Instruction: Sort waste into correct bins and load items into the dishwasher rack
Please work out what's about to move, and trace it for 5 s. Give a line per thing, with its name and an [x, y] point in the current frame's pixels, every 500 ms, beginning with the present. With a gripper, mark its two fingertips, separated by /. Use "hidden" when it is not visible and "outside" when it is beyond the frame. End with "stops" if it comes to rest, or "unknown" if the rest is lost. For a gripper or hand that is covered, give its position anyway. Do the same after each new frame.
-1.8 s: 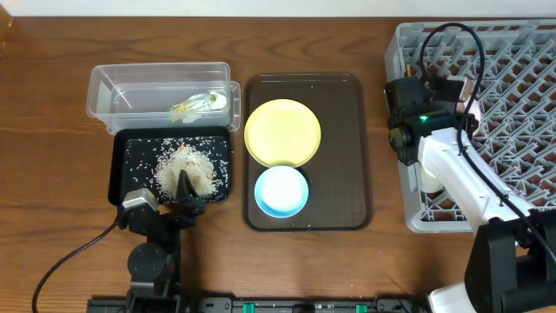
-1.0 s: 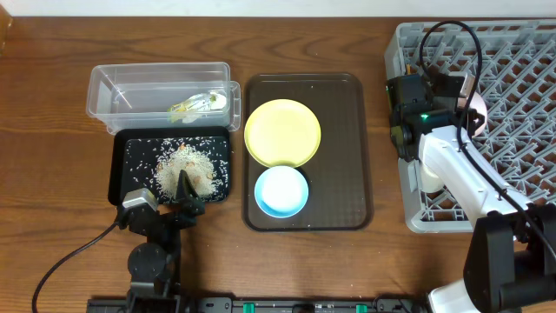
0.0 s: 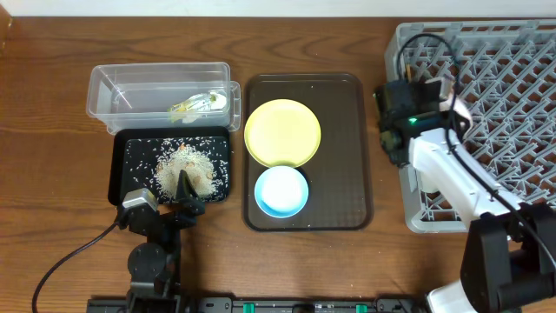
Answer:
pink bowl: [454, 118] [438, 130] [438, 130] [438, 130] [438, 130] [438, 130] hidden [438, 130] hidden hidden [438, 130]
light blue bowl: [281, 191] [281, 191] [281, 193] [281, 195] [286, 194] [337, 164] [434, 121] [512, 119] [498, 117] [476, 116] [472, 116]
robot's right gripper: [459, 124]/[468, 123] [372, 133]/[392, 129] [299, 174]/[316, 171] [303, 192]/[313, 190] [303, 193]/[309, 192] [356, 163]/[356, 163] [508, 122]/[508, 122] [543, 126]/[543, 126] [499, 116]/[499, 116] [454, 113]/[474, 110] [323, 153]/[344, 147]

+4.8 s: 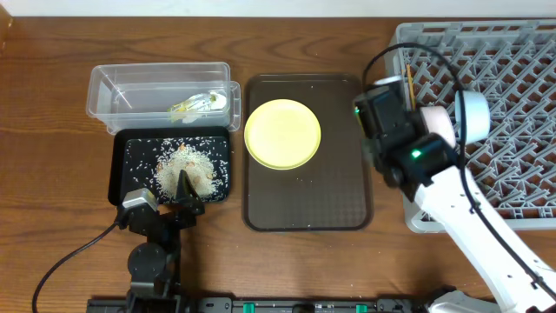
yellow plate: [282, 134] [284, 136] [289, 142] [300, 153] [394, 86] hidden [524, 113] [516, 121] [511, 126] stops
robot's right gripper: [375, 127]/[399, 122] [307, 157]/[327, 156] [312, 155]/[321, 157] [340, 158]/[340, 158] [492, 98]/[492, 98] outside outside [483, 87]/[515, 83] [471, 101]/[476, 100] [334, 155]/[345, 151] [330, 202]/[370, 175]

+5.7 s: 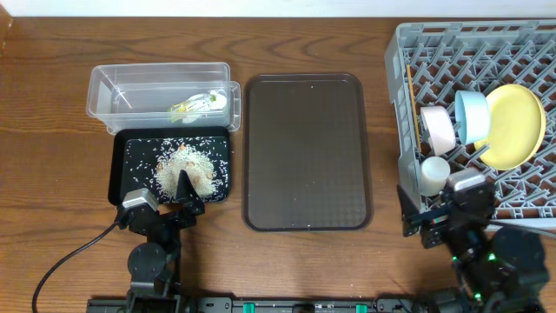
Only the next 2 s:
robot's right gripper: [400, 186]/[453, 168] [379, 200]/[424, 183] [376, 192]/[421, 174] stops

